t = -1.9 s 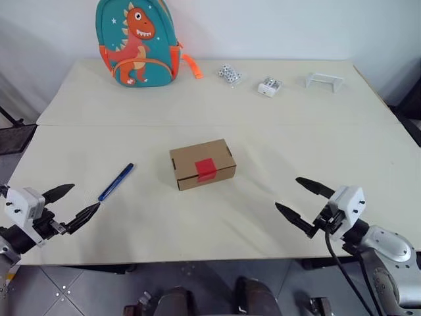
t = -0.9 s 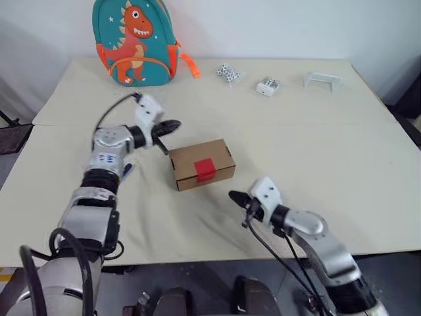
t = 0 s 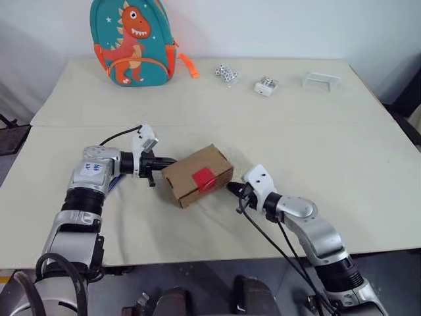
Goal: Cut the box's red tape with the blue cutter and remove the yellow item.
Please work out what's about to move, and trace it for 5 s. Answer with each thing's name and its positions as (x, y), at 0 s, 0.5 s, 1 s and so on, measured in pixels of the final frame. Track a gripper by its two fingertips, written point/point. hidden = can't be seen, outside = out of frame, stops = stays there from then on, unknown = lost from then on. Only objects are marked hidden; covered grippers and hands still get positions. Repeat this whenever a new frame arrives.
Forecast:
cardboard box with red tape: (198, 175) (198, 175) (202, 180) (217, 187) (223, 186) (229, 184) stops
left gripper: (177, 161)/(178, 163) (177, 159)/(178, 161) (177, 173)/(177, 175) (196, 197)/(196, 199) (172, 188)/(174, 191) (146, 176)/(149, 181) (38, 207)/(64, 220) (63, 184)/(86, 197) (103, 179)/(124, 192) (107, 183)/(118, 190) (114, 187)/(115, 190)
right gripper: (227, 185)/(226, 187) (228, 192)/(228, 194) (225, 187)/(224, 189) (236, 176)/(236, 178) (253, 167)/(252, 170) (271, 157)/(269, 162) (269, 155)/(261, 199) (270, 159)/(266, 204) (269, 164)/(261, 206) (270, 161)/(261, 203) (271, 159)/(261, 201)

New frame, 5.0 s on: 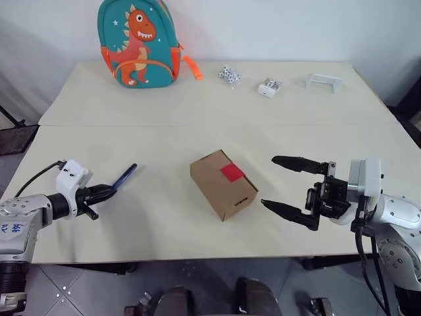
blue cutter: (120, 182) (154, 191) (196, 219) (221, 235) (229, 234) (231, 234) (229, 234) (229, 225) (229, 204) (232, 187) (237, 186)
left gripper: (115, 188)/(116, 191) (146, 193)/(148, 198) (187, 218)/(189, 224) (213, 233)/(214, 239) (217, 232)/(218, 238) (217, 232)/(218, 238) (216, 232)/(217, 238) (216, 222)/(217, 228) (218, 199)/(217, 205) (224, 181)/(222, 187) (227, 179)/(225, 186)
right gripper: (271, 159)/(261, 201) (275, 168)/(264, 208) (291, 198)/(280, 235) (284, 219)/(277, 239) (251, 227)/(250, 231) (242, 228)/(241, 231) (233, 228)/(232, 231) (232, 219)/(229, 225) (241, 195)/(234, 207) (243, 176)/(231, 191) (238, 179)/(223, 191)

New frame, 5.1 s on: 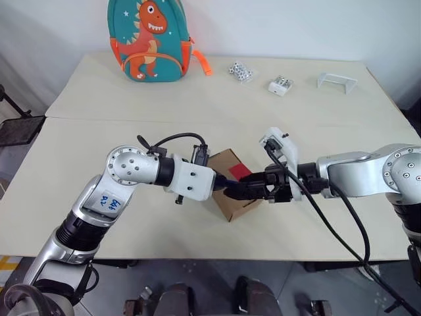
blue cutter: (237, 186) (237, 186) (245, 182) (268, 169) (262, 165) (260, 165) (259, 169) (260, 172) (266, 178) (276, 188) (291, 190)
left gripper: (227, 179)/(224, 186) (226, 179)/(224, 186) (211, 173)/(208, 198) (177, 157)/(181, 170) (215, 167)/(216, 172) (226, 170)/(226, 173) (228, 172)/(228, 174) (229, 173)/(229, 175) (231, 174)/(231, 176) (233, 175)/(233, 177) (234, 175)/(234, 177)
right gripper: (238, 180)/(223, 192) (232, 186)/(227, 192) (239, 182)/(235, 187) (268, 172)/(264, 176) (260, 168)/(257, 172) (257, 168)/(253, 172) (256, 172)/(253, 175) (257, 175)/(254, 178) (263, 181)/(260, 184) (274, 191)/(271, 195) (289, 193)/(285, 197)

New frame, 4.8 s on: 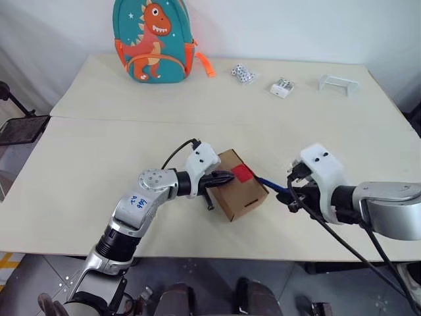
blue cutter: (281, 190) (306, 189) (331, 188) (352, 187) stops
left gripper: (234, 175)/(234, 177) (233, 176)/(233, 178) (231, 176)/(231, 178) (224, 172)/(224, 174) (179, 181)/(180, 183) (196, 183)/(196, 185) (196, 176)/(196, 178) (187, 167)/(187, 169) (226, 172)/(226, 174) (228, 178)/(228, 180) (228, 178)/(228, 180)
right gripper: (279, 194)/(276, 197) (303, 193)/(299, 196) (327, 193)/(322, 196) (358, 187)/(344, 194) (303, 168)/(298, 173) (260, 187)/(260, 189) (265, 193)/(263, 197) (280, 193)/(276, 200) (262, 182)/(259, 184) (249, 178)/(247, 180) (242, 184)/(240, 186)

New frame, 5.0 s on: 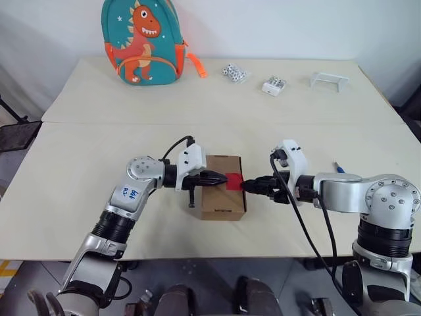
cardboard box with red tape: (224, 188) (226, 188) (225, 188) (229, 189) (234, 189) (234, 189) (234, 189) (233, 189) (231, 190) (228, 190) (226, 190)
right gripper: (242, 184)/(240, 186) (249, 186)/(247, 188) (245, 184)/(244, 186) (253, 188)/(251, 190) (265, 192)/(263, 194) (273, 190)/(271, 192) (265, 188)/(264, 190) (258, 187)/(256, 189) (249, 187)/(248, 189) (244, 192)/(242, 194) (241, 199)/(240, 201)

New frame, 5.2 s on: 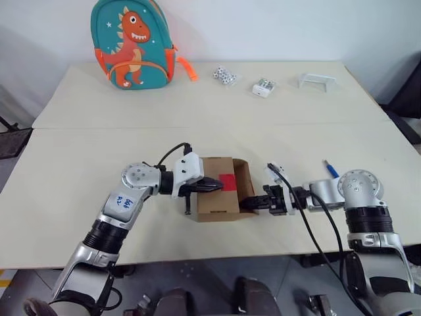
cardboard box with red tape: (226, 190) (235, 180) (247, 170) (262, 159) (264, 160) (258, 159) (255, 157) (256, 156) (259, 155) (263, 153) (264, 152)
left gripper: (224, 184)/(224, 186) (226, 179)/(226, 181) (230, 174)/(230, 176) (238, 172)/(238, 174) (243, 172)/(243, 174) (248, 182)/(248, 184) (242, 183)/(242, 185) (247, 169)/(247, 171) (257, 154)/(257, 156) (256, 151)/(256, 153) (258, 146)/(258, 148)
right gripper: (240, 202)/(239, 204) (252, 189)/(251, 191) (268, 174)/(267, 176) (280, 159)/(279, 162) (285, 160)/(284, 163) (276, 152)/(274, 155) (273, 152)/(272, 154) (274, 151)/(273, 154) (277, 151)/(276, 153) (281, 151)/(280, 153) (284, 151)/(283, 153)

